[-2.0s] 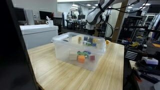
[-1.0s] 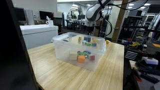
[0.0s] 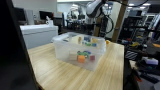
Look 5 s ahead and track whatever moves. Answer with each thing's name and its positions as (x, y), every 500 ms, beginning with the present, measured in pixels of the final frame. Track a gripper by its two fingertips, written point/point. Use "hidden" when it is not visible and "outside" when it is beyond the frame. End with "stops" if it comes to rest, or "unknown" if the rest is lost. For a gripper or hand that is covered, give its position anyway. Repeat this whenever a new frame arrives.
green toy brick: (88, 44) (88, 44) (88, 44) (88, 44) (88, 43) (85, 31) (82, 21) (86, 43) (90, 62) stops
gripper: (89, 39)/(89, 41) (89, 42)/(90, 44) (89, 44)/(90, 46) (89, 45)/(90, 46) (89, 45)/(89, 46) (86, 33)/(85, 33) (81, 19)/(81, 20) (88, 25)/(85, 27) (95, 26)/(89, 26) (101, 27)/(93, 27) (104, 35)/(96, 35)

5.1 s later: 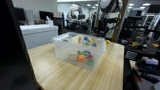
multicoloured toy brick assembly: (95, 43) (95, 43) (95, 43) (95, 43) (95, 43) (95, 43) (95, 43) (95, 43) (94, 37) (92, 27) (89, 17)
gripper: (104, 37)/(97, 37) (103, 39)/(96, 40) (101, 40)/(95, 42) (98, 42)/(93, 44) (98, 42)/(93, 44) (99, 43)/(94, 45) (98, 44)/(93, 46) (98, 44)/(94, 45) (97, 43)/(93, 44) (94, 32)/(90, 33) (91, 18)/(87, 18)

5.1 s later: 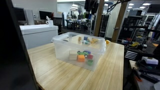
multicoloured toy brick assembly: (89, 16) (87, 55) (87, 58) stops
gripper: (91, 19)/(87, 19) (94, 27)/(90, 28) (95, 27)/(92, 28) (101, 24)/(97, 25) (105, 26)/(100, 27) (104, 27)/(100, 28) (102, 28)/(101, 30) (96, 34)/(97, 37) (93, 37)/(95, 39) (93, 39)/(96, 41) (93, 39)/(94, 40)

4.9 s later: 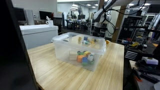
yellow curved toy brick: (94, 40) (94, 33) (94, 32) (95, 31) (93, 45) (91, 53) stops
gripper: (94, 40)/(95, 41) (93, 33)/(93, 35) (88, 23)/(88, 24) (89, 22)/(89, 24) (94, 33)/(96, 36) (92, 20)/(90, 21) (96, 22)/(93, 23) (98, 32)/(96, 33) (100, 37)/(98, 38) (98, 39)/(97, 39) (97, 40)/(97, 40)

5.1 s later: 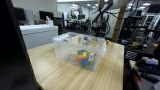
gripper: (96, 41)/(96, 41) (98, 40)/(98, 40) (102, 41)/(102, 41) (105, 42)/(105, 42) (103, 37)/(102, 37) (108, 34)/(105, 35) (109, 36)/(105, 39) (110, 38)/(105, 40) (110, 40)/(105, 42) (110, 41)/(105, 43) (109, 42)/(105, 43)

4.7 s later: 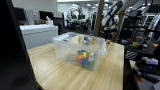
orange and white toy brick piece: (108, 42) (108, 41) (102, 32) (91, 22) (85, 25) (78, 51) (77, 51) (75, 52) stops
gripper: (109, 42)/(105, 43) (109, 41)/(105, 43) (103, 32)/(99, 33) (91, 22)/(87, 23) (83, 21)/(80, 22) (86, 21)/(84, 22) (91, 18)/(90, 19) (95, 32)/(96, 34) (92, 37)/(94, 40) (90, 40)/(93, 42) (90, 40)/(92, 42)

